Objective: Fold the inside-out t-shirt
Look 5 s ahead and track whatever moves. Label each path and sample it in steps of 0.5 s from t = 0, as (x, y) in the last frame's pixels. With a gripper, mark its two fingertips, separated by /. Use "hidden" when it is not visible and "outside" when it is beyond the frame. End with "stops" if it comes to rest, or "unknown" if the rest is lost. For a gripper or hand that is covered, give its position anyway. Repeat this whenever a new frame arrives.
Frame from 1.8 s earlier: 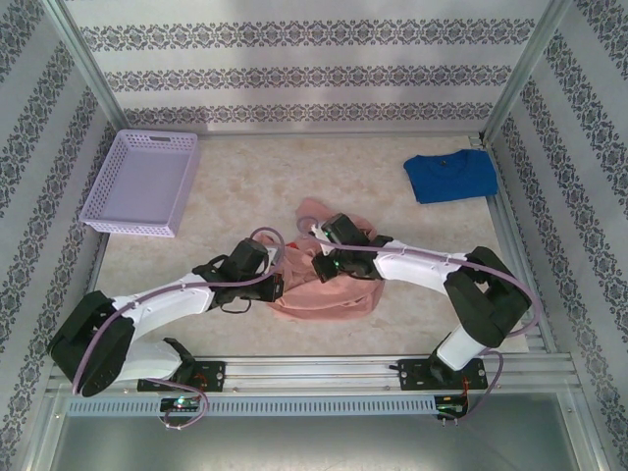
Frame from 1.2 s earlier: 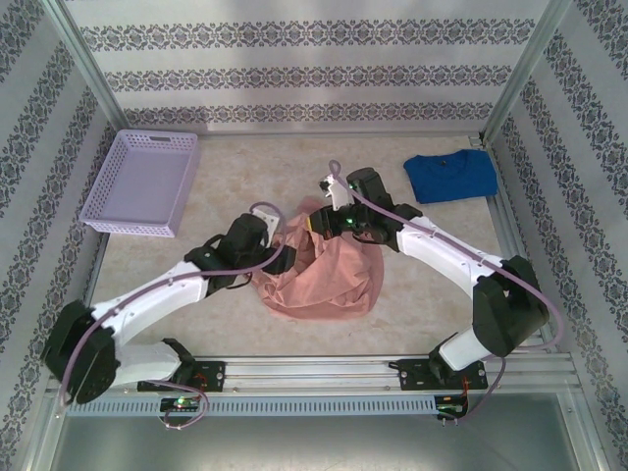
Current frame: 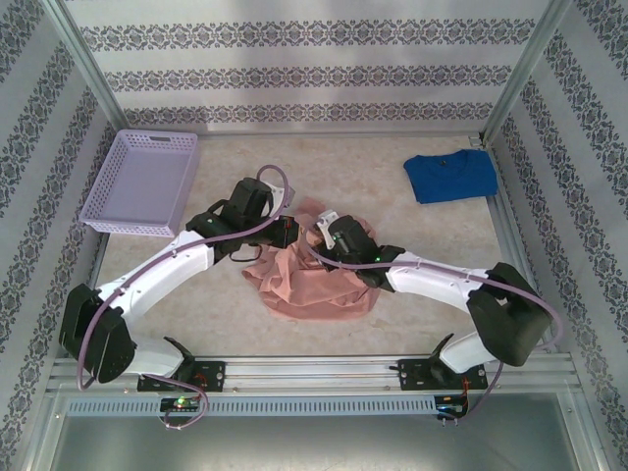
robot's left gripper: (298, 231)/(298, 231) (271, 231)/(280, 233) (271, 242)/(282, 246) (293, 250)/(304, 254) (306, 240)/(306, 240) (297, 238)/(297, 238) (330, 246)/(330, 246) (329, 242)/(331, 243) (313, 241)/(325, 248) (330, 242)/(335, 245) (317, 223)/(317, 223)
robot's right gripper: (317, 246)/(324, 242) (310, 239)/(311, 239) (303, 237)/(304, 236) (308, 235)/(308, 235) (309, 234)/(309, 233) (317, 221)/(327, 220) (343, 261)/(358, 253) (333, 254)/(334, 253) (347, 253)/(348, 252) (348, 254)/(349, 254) (360, 246)/(360, 246)

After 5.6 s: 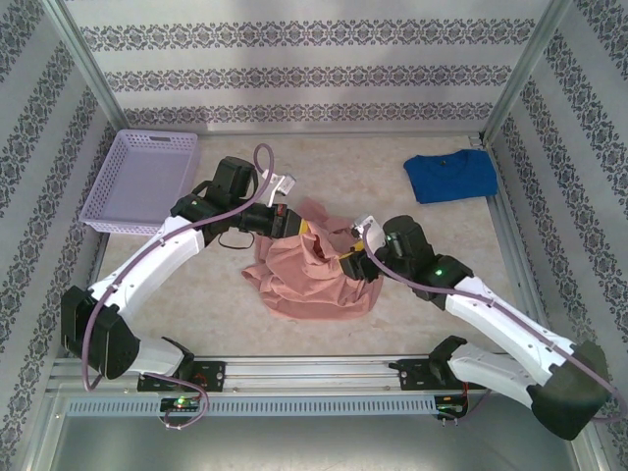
robot's left gripper: (306, 228)/(306, 228) (307, 229)/(307, 229) (306, 229)/(306, 229) (283, 232)/(298, 236) (299, 231)/(321, 243) (296, 215)/(301, 217) (295, 233)/(296, 233) (314, 257)/(314, 258) (307, 244)/(308, 244) (307, 242)/(308, 243) (301, 238)/(301, 238)
robot's right gripper: (340, 259)/(351, 250) (324, 261)/(335, 246) (326, 246)/(327, 245) (329, 225)/(330, 225) (323, 221)/(323, 221) (327, 217)/(328, 217) (332, 221)/(332, 221) (333, 229)/(333, 229) (330, 249)/(336, 242) (306, 254)/(309, 250) (312, 251)/(313, 250)

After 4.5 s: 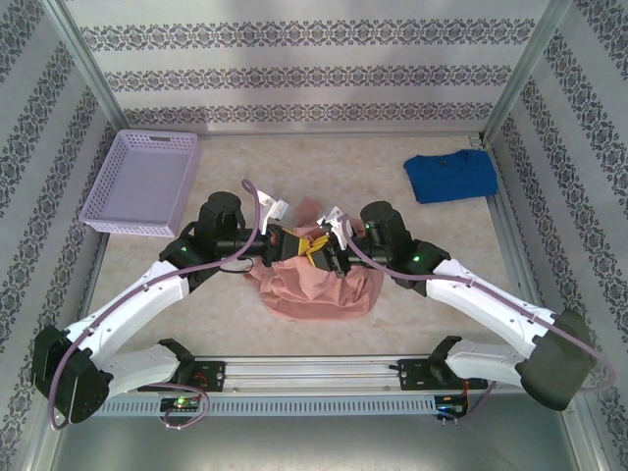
robot's left gripper: (307, 242)/(308, 243) (300, 237)/(301, 238) (286, 228)/(296, 234) (288, 234)/(288, 234) (288, 229)/(288, 229) (287, 229)/(287, 229) (279, 227)/(279, 227) (249, 230)/(265, 232) (270, 248)/(283, 250) (276, 236)/(276, 236) (276, 238)/(277, 238)
robot's right gripper: (306, 254)/(309, 250) (312, 250)/(313, 250) (298, 242)/(298, 241) (299, 239)/(302, 236) (314, 241)/(326, 232) (301, 260)/(312, 247) (295, 247)/(296, 246) (289, 230)/(290, 230) (290, 229)/(290, 229) (301, 229)/(302, 228) (321, 227)/(322, 227)

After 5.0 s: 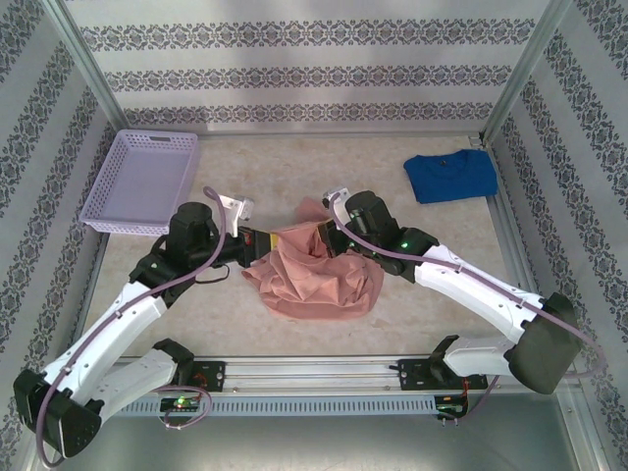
robot's left gripper: (276, 238)/(276, 238) (278, 240)/(279, 240) (277, 237)/(277, 237) (277, 235)/(277, 235) (275, 238)/(275, 238) (282, 266)/(282, 267) (272, 223)/(272, 223) (250, 214)/(250, 214) (265, 209)/(265, 209) stops
robot's right gripper: (321, 227)/(322, 227) (318, 248)/(331, 240) (309, 268)/(328, 260) (309, 276)/(327, 271) (331, 270)/(332, 270) (352, 254)/(353, 254) (346, 226)/(347, 225) (327, 210)/(328, 210) (322, 211)/(332, 206) (286, 235)/(302, 213) (276, 224)/(283, 214)

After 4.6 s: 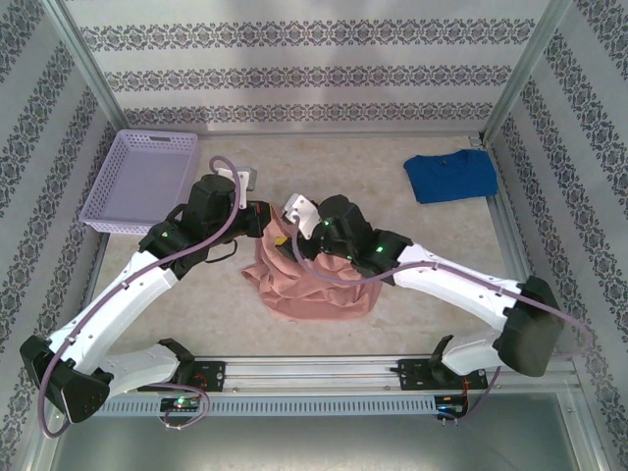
pink t-shirt: (315, 264) (316, 264) (316, 265) (317, 265) (318, 265) (319, 265) (319, 265) (316, 264) (311, 262) (305, 240) (291, 242)
robot's left gripper: (269, 209)/(270, 209) (269, 210)/(269, 210) (264, 209)/(275, 212) (272, 216)/(288, 241) (291, 216)/(300, 248) (300, 221)/(303, 234) (298, 225)/(298, 225) (248, 201)/(248, 201) (228, 198)/(228, 198) (193, 174)/(193, 174) (182, 168)/(183, 168)
robot's right gripper: (279, 238)/(295, 215) (279, 220)/(281, 217) (292, 219)/(293, 218) (307, 219)/(308, 218) (301, 222)/(301, 221) (300, 222)/(301, 222) (301, 222)/(301, 221) (335, 221)/(355, 212) (341, 225)/(360, 223) (398, 183)/(399, 183) (402, 217)/(405, 218)

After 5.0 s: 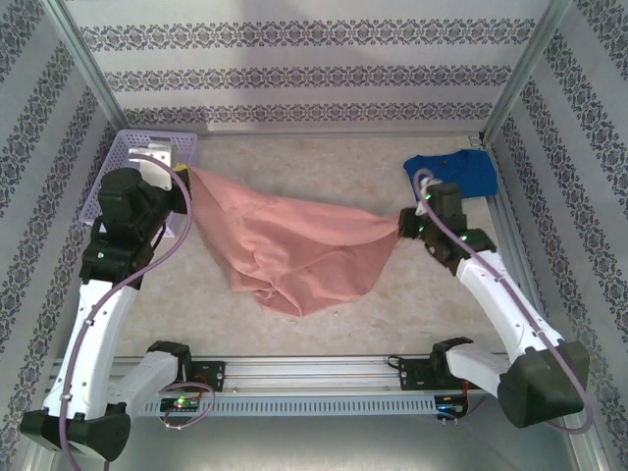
pink t-shirt: (291, 242) (290, 248) (289, 253) (286, 254) (281, 251) (280, 253) (280, 253) (280, 253) (286, 244) (312, 195) (285, 197)
robot's left gripper: (182, 167)/(183, 167) (185, 198)/(185, 198) (186, 199)/(186, 199) (165, 190)/(165, 190) (164, 182)/(165, 182) (171, 183)/(171, 183) (172, 185)/(173, 185) (173, 185)/(173, 185) (173, 185)/(173, 185) (100, 103)/(100, 103) outside
robot's right gripper: (404, 216)/(407, 216) (370, 256)/(390, 257) (352, 264)/(365, 261) (382, 233)/(382, 233) (373, 234)/(379, 237) (363, 262)/(380, 259) (363, 270)/(376, 266) (368, 269)/(378, 266) (377, 256)/(378, 256) (470, 119)/(471, 119) (550, 126)/(551, 126)

